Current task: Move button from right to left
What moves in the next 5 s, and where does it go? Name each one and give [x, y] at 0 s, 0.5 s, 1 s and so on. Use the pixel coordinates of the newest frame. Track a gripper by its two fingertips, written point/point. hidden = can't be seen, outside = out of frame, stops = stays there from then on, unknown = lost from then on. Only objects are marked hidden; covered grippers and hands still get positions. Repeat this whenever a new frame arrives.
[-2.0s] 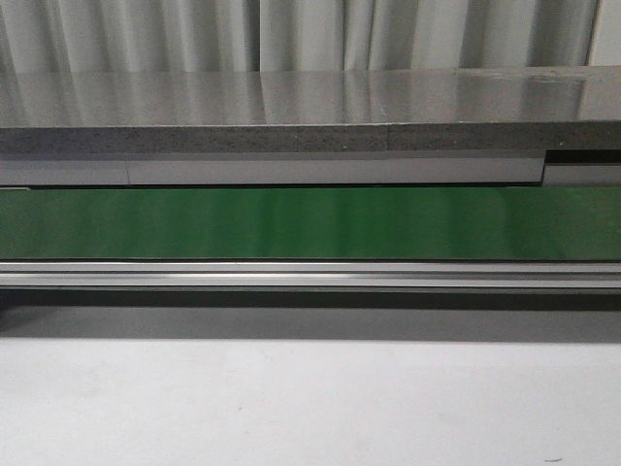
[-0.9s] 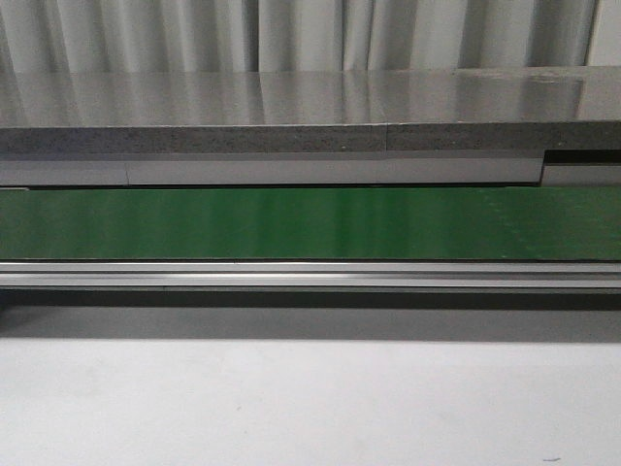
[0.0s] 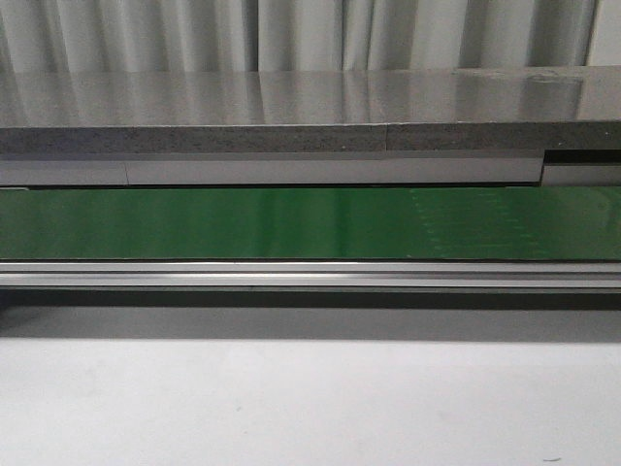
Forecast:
yellow push button switch: hidden hidden hidden [613, 206] [575, 208] [532, 208] [486, 208] [441, 208] [396, 208] [351, 208] [306, 208]

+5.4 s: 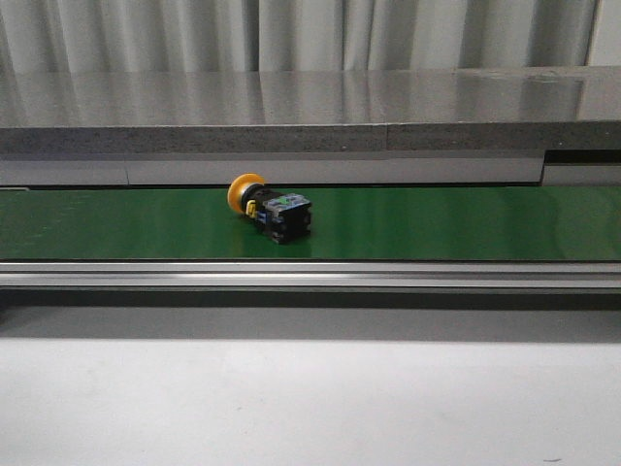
yellow push button switch: [271, 208] [228, 209] [185, 209] [143, 209] [101, 209] [55, 209] [35, 208] [15, 207] hidden hidden hidden
black gripper: outside outside outside outside [103, 149]/[2, 163] [112, 188]/[10, 202] [72, 202]/[12, 215] [33, 216]/[14, 227] outside outside outside

